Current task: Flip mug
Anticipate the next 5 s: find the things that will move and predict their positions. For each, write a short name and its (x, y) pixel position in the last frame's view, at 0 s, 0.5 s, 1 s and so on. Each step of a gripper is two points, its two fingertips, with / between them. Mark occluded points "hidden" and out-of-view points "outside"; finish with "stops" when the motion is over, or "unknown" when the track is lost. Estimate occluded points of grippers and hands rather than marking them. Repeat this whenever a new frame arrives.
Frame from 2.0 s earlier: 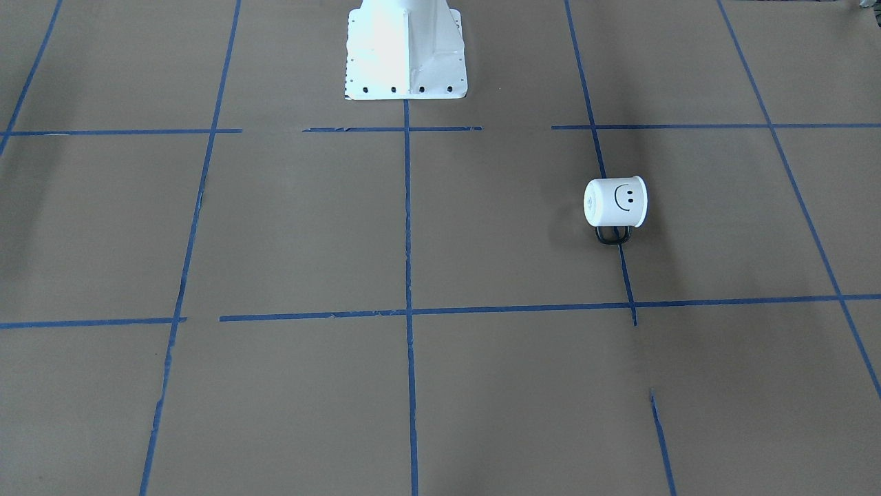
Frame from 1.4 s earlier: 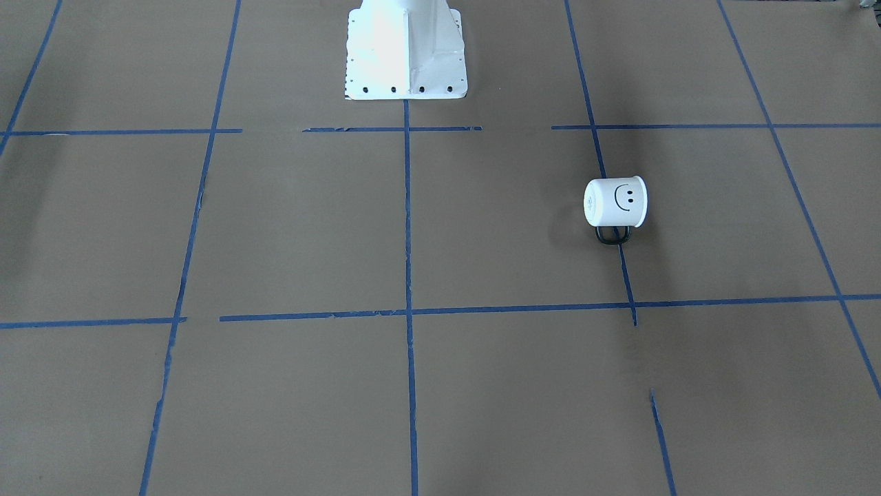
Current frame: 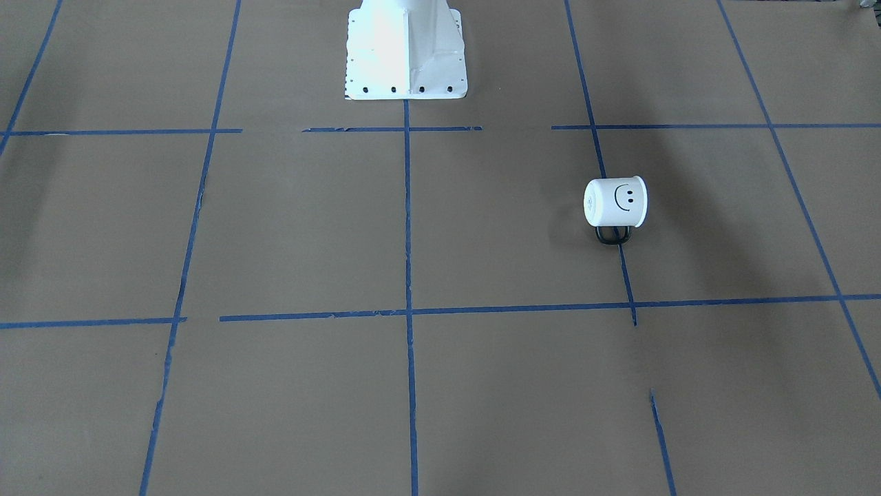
robot's left gripper: outside outside outside (858, 192)/(830, 181) (812, 188)/(791, 173) (763, 203)/(750, 185) (728, 208)/(723, 187) (692, 201)/(691, 187) (664, 200)/(663, 188) (646, 201)/(644, 190) (632, 204)/(629, 193)

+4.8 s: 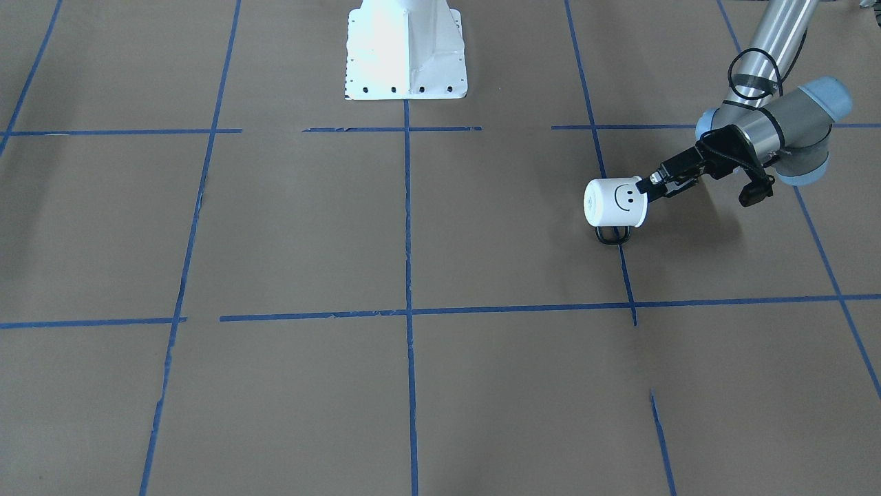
white smiley mug with black handle: (615, 204) (616, 204) (616, 205) (617, 205) (603, 209) (589, 213) (569, 217) (512, 218) (455, 220) (414, 222) (413, 221)
robot's left gripper: (638, 202)/(636, 190) (626, 208)/(623, 197) (618, 212)/(615, 203) (613, 207)/(612, 205) (613, 193)/(613, 192) (592, 209)/(591, 209) (512, 242)/(510, 243) (432, 235)/(429, 236) (394, 242)/(391, 244) stops

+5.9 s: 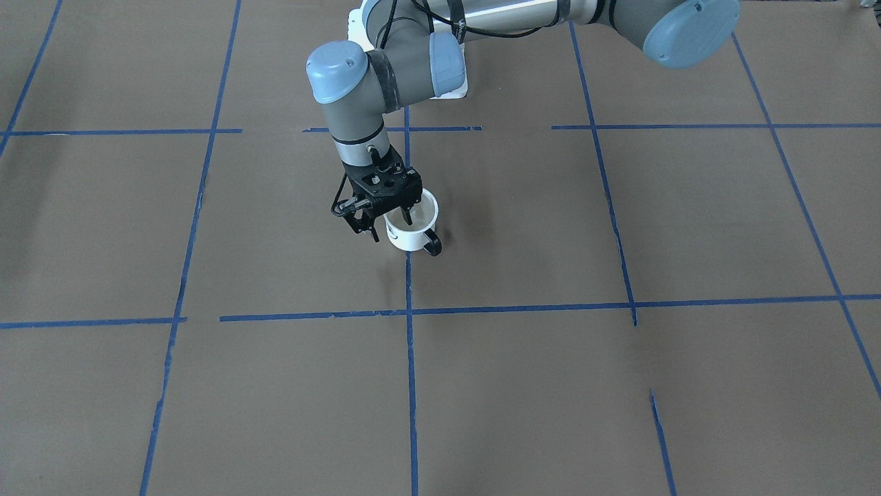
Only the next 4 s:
robot's left gripper: (406, 225)/(379, 239) (413, 199)/(365, 219) (466, 202)/(414, 219) (585, 237)/(526, 247) (790, 266)/(724, 267) outside outside outside outside

